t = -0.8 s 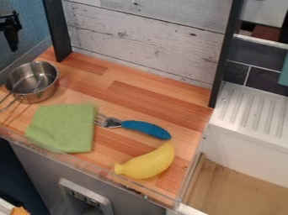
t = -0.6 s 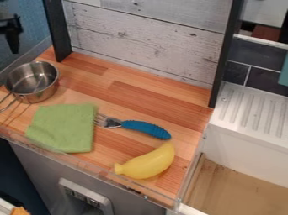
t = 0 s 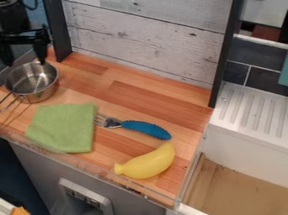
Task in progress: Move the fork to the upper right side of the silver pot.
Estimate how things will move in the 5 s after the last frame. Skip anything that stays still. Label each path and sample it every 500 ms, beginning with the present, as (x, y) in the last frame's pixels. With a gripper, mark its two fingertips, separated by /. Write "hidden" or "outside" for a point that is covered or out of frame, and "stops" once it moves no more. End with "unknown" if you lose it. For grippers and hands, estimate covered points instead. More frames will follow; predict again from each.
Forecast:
blue-handled fork: (134, 127) (134, 127) (134, 127) (134, 127) (134, 127) (136, 127) (139, 127) (137, 124) (127, 106) (117, 74) (103, 65)
black robot gripper: (43, 64)/(9, 66) (85, 78)/(56, 73) (103, 96)/(86, 82) (111, 115)/(109, 95) (112, 134)/(129, 112) (125, 135)/(139, 118) (138, 137)/(148, 125) (142, 134)/(149, 123) (131, 115)/(139, 105) (121, 83)/(128, 74) (107, 74)/(115, 65)

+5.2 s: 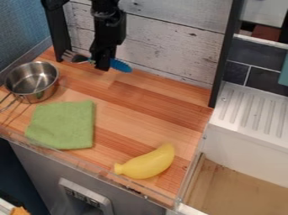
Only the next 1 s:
blue-handled fork: (98, 61) (94, 75) (96, 79)
black robot gripper: (102, 70)/(109, 61) (98, 82)/(105, 73) (98, 85)/(106, 75)

